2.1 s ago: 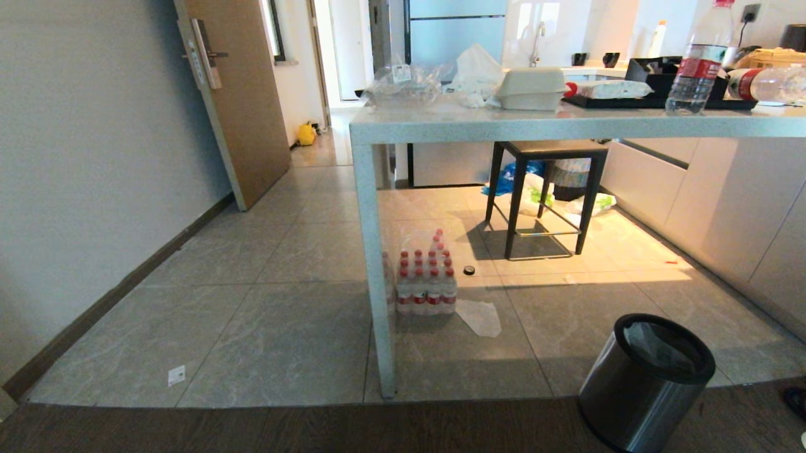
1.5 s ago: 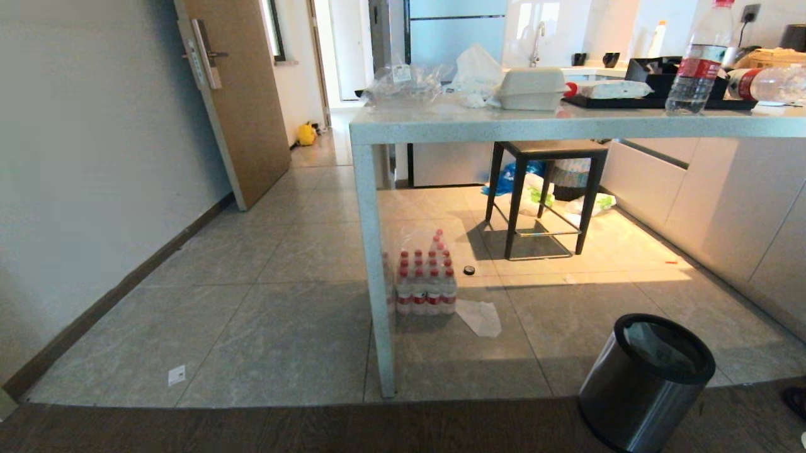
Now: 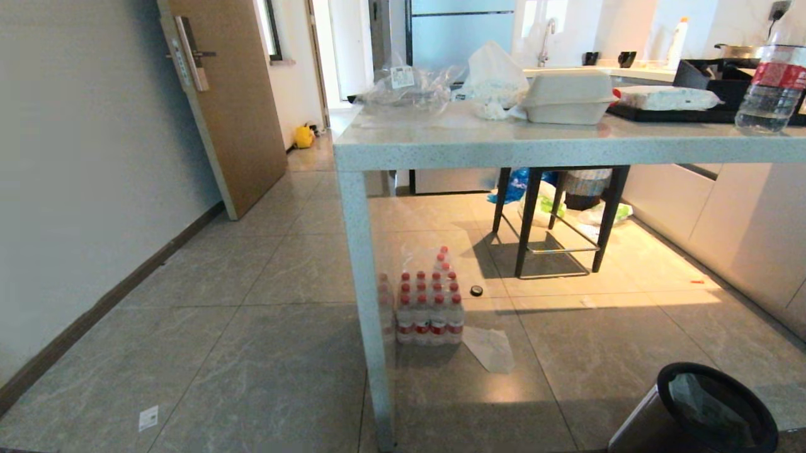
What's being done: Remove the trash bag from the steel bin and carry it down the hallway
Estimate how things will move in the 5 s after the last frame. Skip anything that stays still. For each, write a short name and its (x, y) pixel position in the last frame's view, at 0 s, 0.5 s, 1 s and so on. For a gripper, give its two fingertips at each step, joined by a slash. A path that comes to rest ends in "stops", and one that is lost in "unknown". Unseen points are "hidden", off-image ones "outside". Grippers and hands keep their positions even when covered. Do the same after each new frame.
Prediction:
steel bin outer shell with black rim: (691, 424) (691, 424) (695, 416) (699, 407) (705, 398) (711, 387) (715, 379) stops
white plastic trash bag with green print: (708, 413) (708, 413) (715, 405) (724, 396) (734, 389) (744, 379) (754, 371) stops

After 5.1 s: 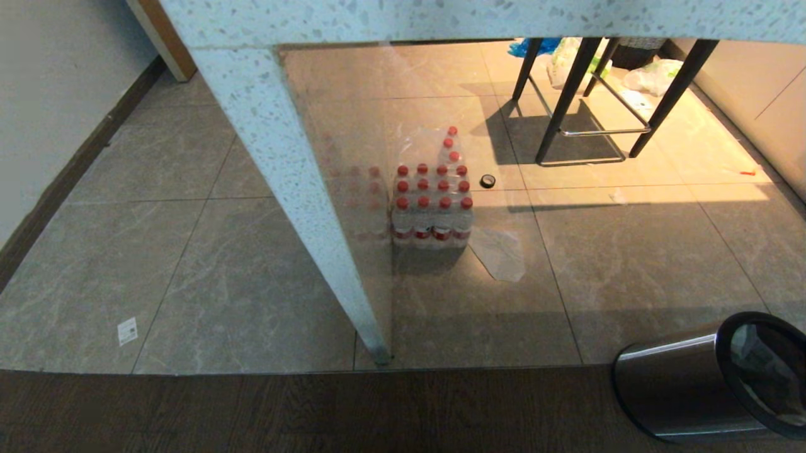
steel bin outer shell with black rim: (715, 379) (715, 379) (715, 379) (715, 379) (715, 379) (715, 379) (715, 379) (717, 379) (719, 379) (727, 376) (737, 374)
robot's right gripper: outside (775, 316)/(803, 320) (751, 345)/outside (701, 342)/(753, 354) (674, 330)/(716, 341) (678, 336)/(722, 349) (677, 357)/(723, 363) (676, 363)/(712, 368) (692, 357)/(702, 357) (722, 351)/(732, 350) (747, 353)/(757, 352)

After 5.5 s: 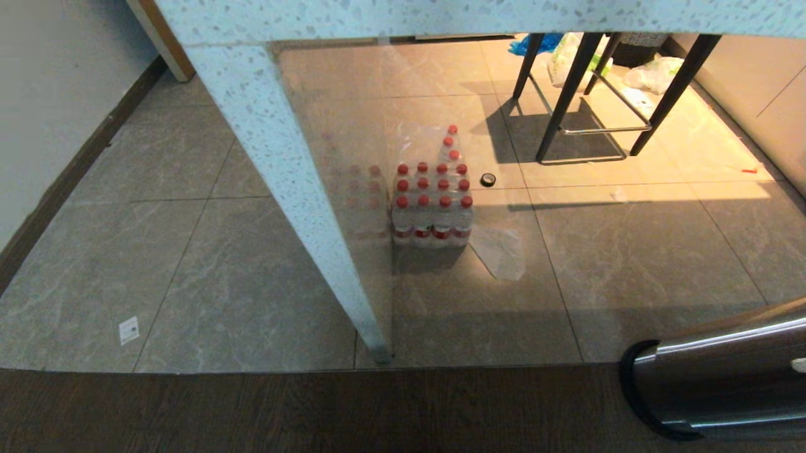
steel bin outer shell with black rim: (746, 371) (768, 355) (774, 337) (766, 322) (737, 318) (707, 315) (674, 306) (640, 296) (609, 275) (582, 249) (564, 251)
inner bin bucket with black base: (718, 379) (712, 375) (703, 369) stops
robot's right gripper: (792, 351)/(802, 348) outside outside outside outside (803, 292)/(804, 283) (749, 321)/(750, 314) (664, 274)/(669, 270) (613, 262)/(619, 258) (570, 235)/(577, 230) (553, 237)/(559, 231)

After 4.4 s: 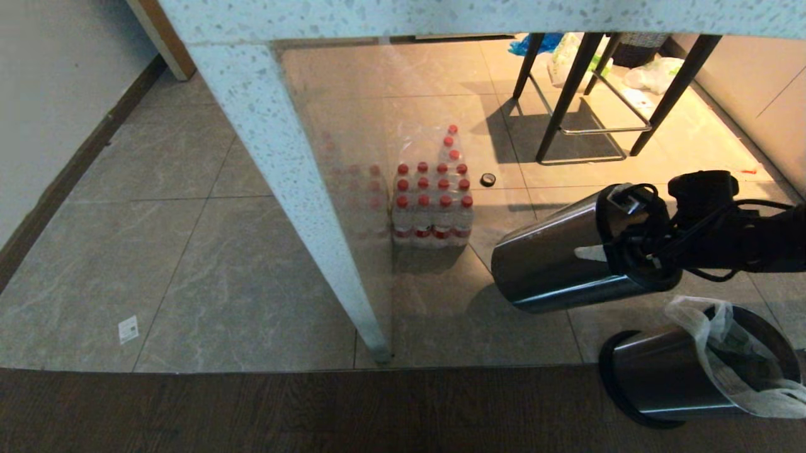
steel bin outer shell with black rim: (586, 249) (567, 250) (549, 252) (542, 255) (544, 255) stops
robot's right gripper: (576, 236)/(583, 232) (556, 236)/(562, 231) (547, 252)/(552, 245) (547, 267)/(551, 259) (542, 276)/(553, 255) (560, 255)/(580, 228) (596, 242)/(611, 225) (675, 282)/(676, 281) (787, 325)/(796, 323) outside outside

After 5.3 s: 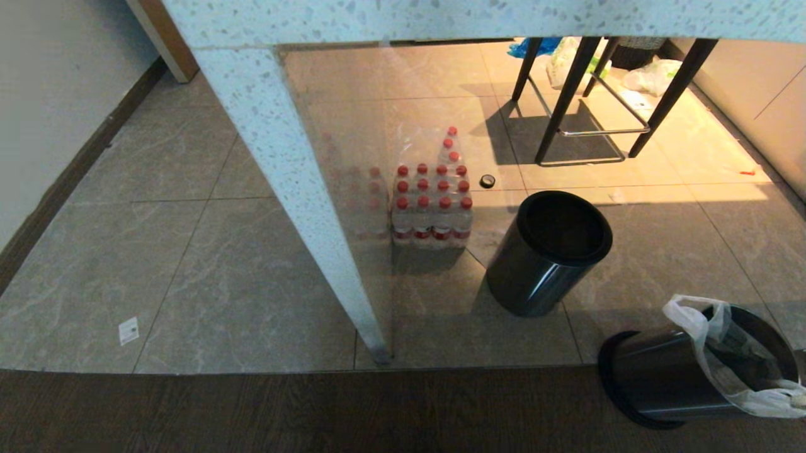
white plastic trash bag with green print: (738, 360) (738, 360) (735, 358) (730, 357) (726, 354) (723, 352) (726, 347) (740, 342) (744, 344) (720, 370) (696, 396)
robot's right gripper: (789, 390)/outside (758, 371)/outside (742, 359)/(788, 376) (724, 352)/(766, 365) (710, 344)/(747, 355) (718, 342)/(735, 346) (737, 334)/(738, 334) (788, 331)/(790, 330) outside outside outside

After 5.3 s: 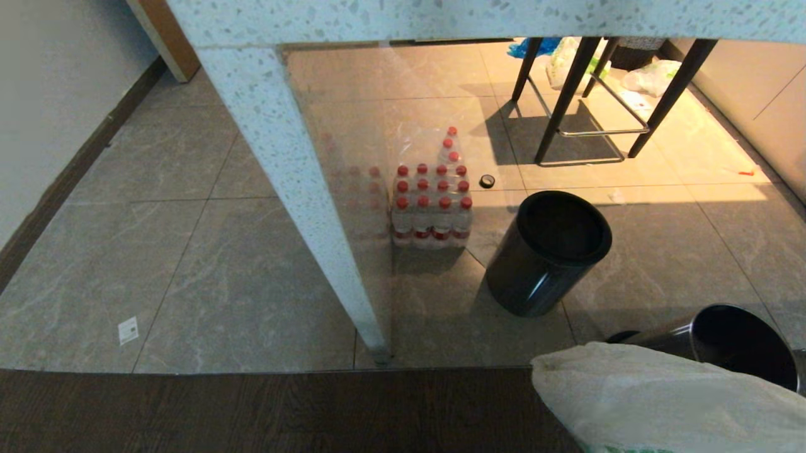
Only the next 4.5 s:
steel bin outer shell with black rim: (549, 253) (549, 253) (549, 253) (549, 253) (549, 253) (549, 253) (549, 253) (545, 260) (537, 279) (534, 289)
white plastic trash bag with green print: (680, 413) (670, 407) (659, 401) (660, 402) (674, 407) (675, 404) (680, 406) (671, 406) (675, 415) (690, 425)
inner bin bucket with black base: (699, 366) (699, 366) (699, 366) (699, 366) (699, 366) (699, 366) (699, 366) (695, 370) (686, 381) (681, 389)

